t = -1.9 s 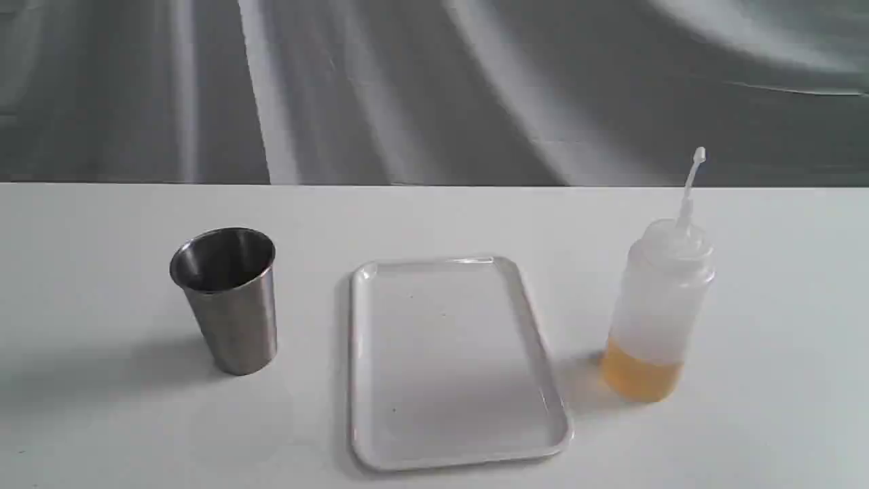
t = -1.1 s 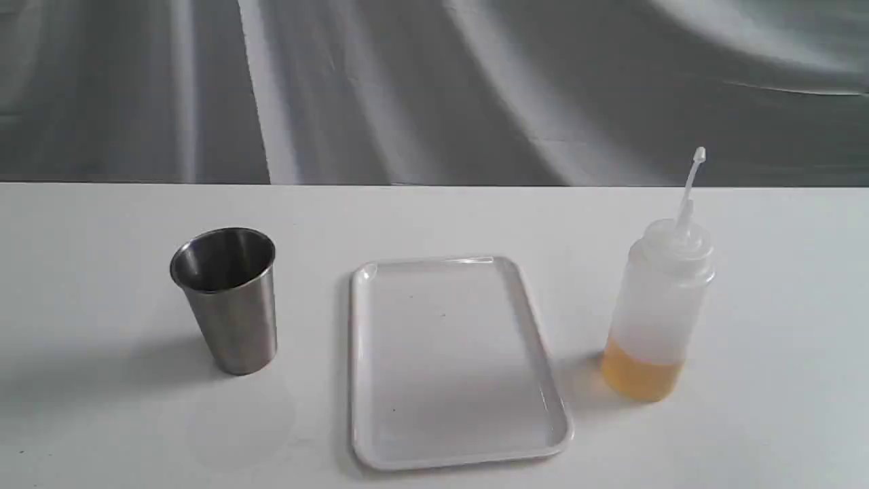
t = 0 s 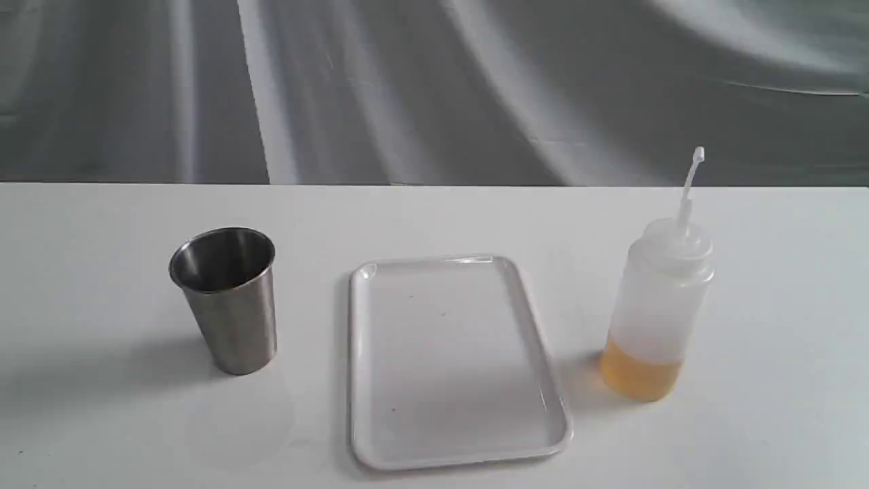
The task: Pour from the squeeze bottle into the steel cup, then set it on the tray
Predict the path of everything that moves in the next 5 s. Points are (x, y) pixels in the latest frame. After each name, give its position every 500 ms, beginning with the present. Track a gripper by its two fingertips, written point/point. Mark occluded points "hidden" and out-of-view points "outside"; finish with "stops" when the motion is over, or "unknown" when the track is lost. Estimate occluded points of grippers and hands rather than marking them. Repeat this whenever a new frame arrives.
robot's right gripper: outside outside outside outside outside outside (822, 77)/(822, 77) (788, 207)/(788, 207) (750, 256)/(787, 257) (671, 293)/(785, 294) (650, 339)/(761, 324)

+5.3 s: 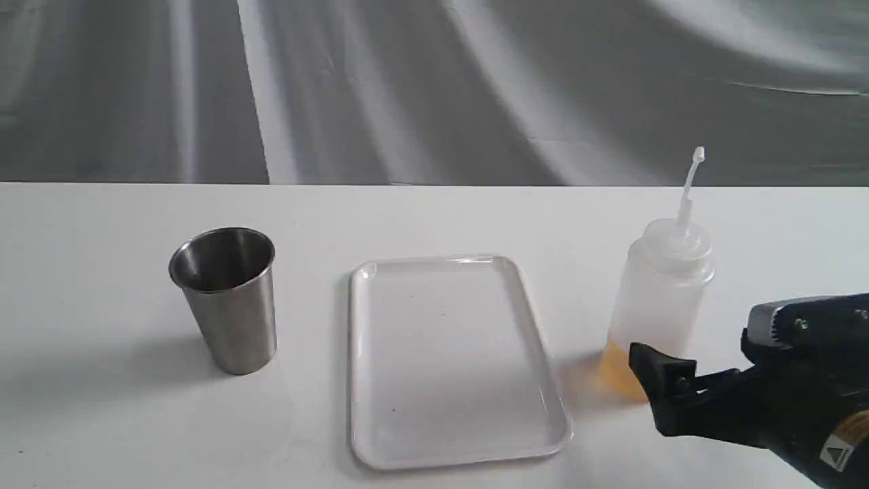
translucent squeeze bottle with amber liquid: (659, 307) (659, 307) (659, 307) (659, 307) (659, 307) (659, 307) (657, 300) (656, 292) (673, 250) (737, 91) (775, 7)
robot's right gripper: (638, 358)/(744, 342) (620, 348)/(721, 329) (624, 337)/(725, 324) (609, 309)/(707, 292) (605, 331)/(701, 313) (599, 345)/(691, 327) (592, 317)/(683, 300) (605, 314)/(665, 302) (615, 289)/(677, 280) (660, 115)/(740, 99) outside

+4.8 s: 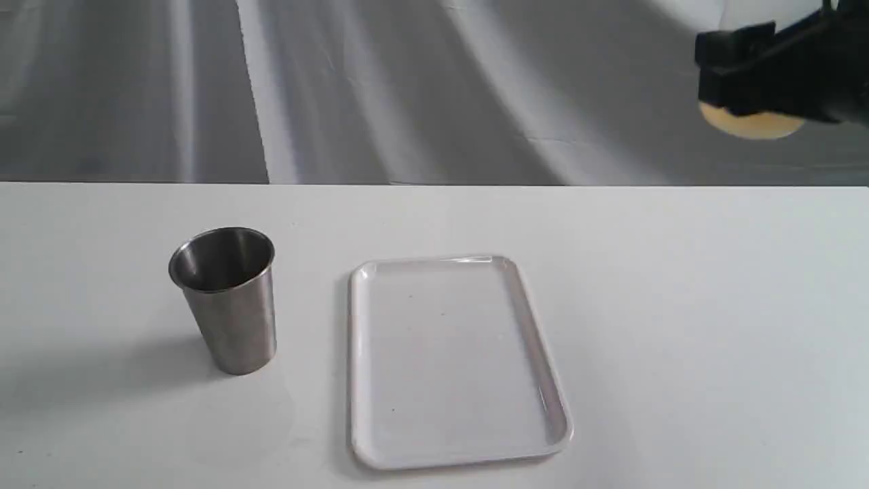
translucent squeeze bottle with amber liquid: (769, 27) (732, 8) (654, 10) (599, 14) (504, 51) (419, 96) (361, 148) (359, 162) (357, 175) stops
robot's right gripper: (715, 31)/(807, 14) outside (585, 42)/outside (559, 26)/outside (490, 106)/(551, 47) (433, 132)/(489, 76) (389, 198)/(437, 140) (392, 203)/(432, 140) (383, 235)/(411, 167) (392, 220)/(409, 149) (399, 207)/(403, 134)

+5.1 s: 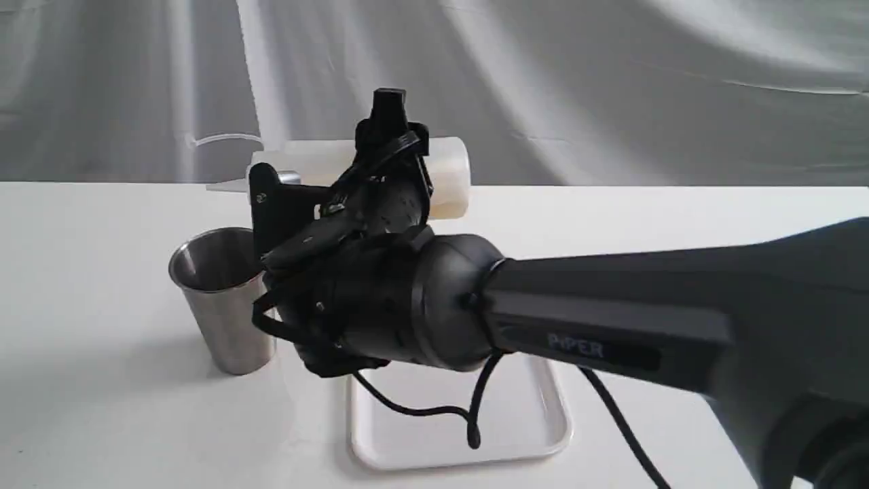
translucent squeeze bottle with amber liquid: (357, 181) (361, 163) (365, 156) (369, 149) (369, 152) (369, 162) (369, 163) (369, 165) (369, 159) (367, 132) (367, 133)
robot's right gripper: (405, 203)/(407, 131) (411, 183)/(407, 110) (413, 183)/(408, 110) (424, 165)/(410, 93) (421, 173)/(400, 103) (424, 174)/(395, 108) (423, 175)/(393, 109) (422, 175)/(390, 110) (421, 173)/(389, 108) (419, 146)/(386, 79) (420, 145)/(383, 81)

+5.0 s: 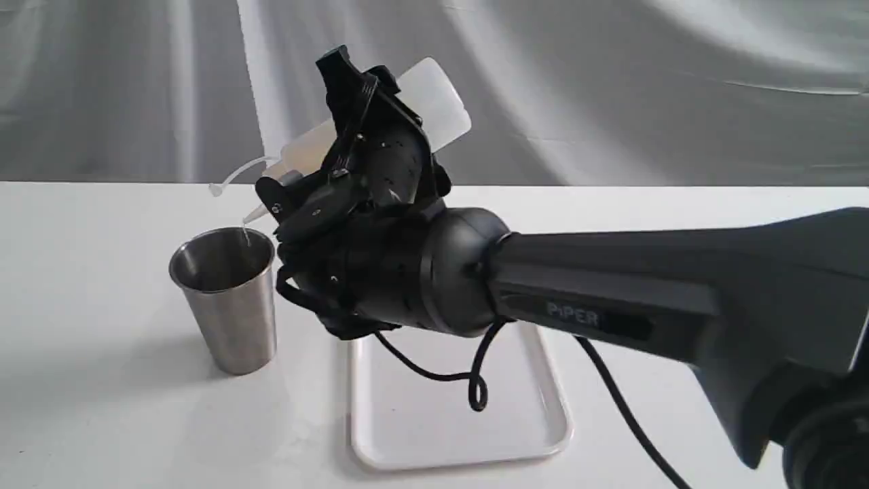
translucent squeeze bottle with amber liquid: (367, 133) (364, 133) (360, 136) (360, 151) (362, 161) (364, 149) (423, 134) (518, 99) (604, 101) (619, 102) (641, 128)
robot's right gripper: (420, 145)/(383, 81) (418, 146)/(379, 82) (410, 150)/(389, 79) (415, 182)/(422, 112) (386, 210)/(422, 150) (353, 208)/(404, 154) (376, 201)/(433, 152) (470, 162)/(532, 128) (535, 156)/(599, 127) (539, 153)/(603, 128) (575, 154)/(638, 138)

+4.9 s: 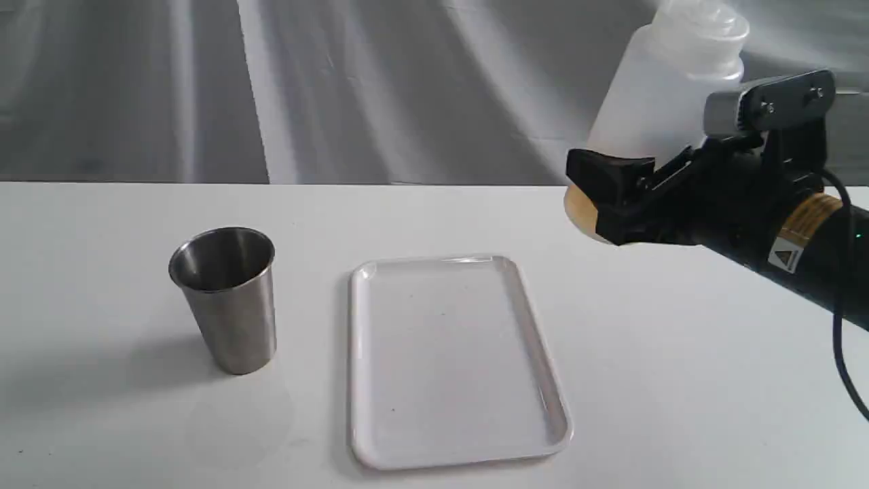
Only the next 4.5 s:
translucent squeeze bottle with amber liquid: (652, 117) (599, 173) (470, 227) (447, 281) (444, 299) (448, 301) (452, 303) (441, 293) stops
robot's right gripper: (574, 160)/(638, 142) (522, 219)/(579, 192) (419, 268)/(468, 231) (401, 327)/(446, 288) (400, 337)/(444, 295) (405, 333)/(450, 294) (405, 333)/(450, 294) (397, 339)/(458, 288) (393, 340)/(462, 282) (428, 376)/(501, 315)

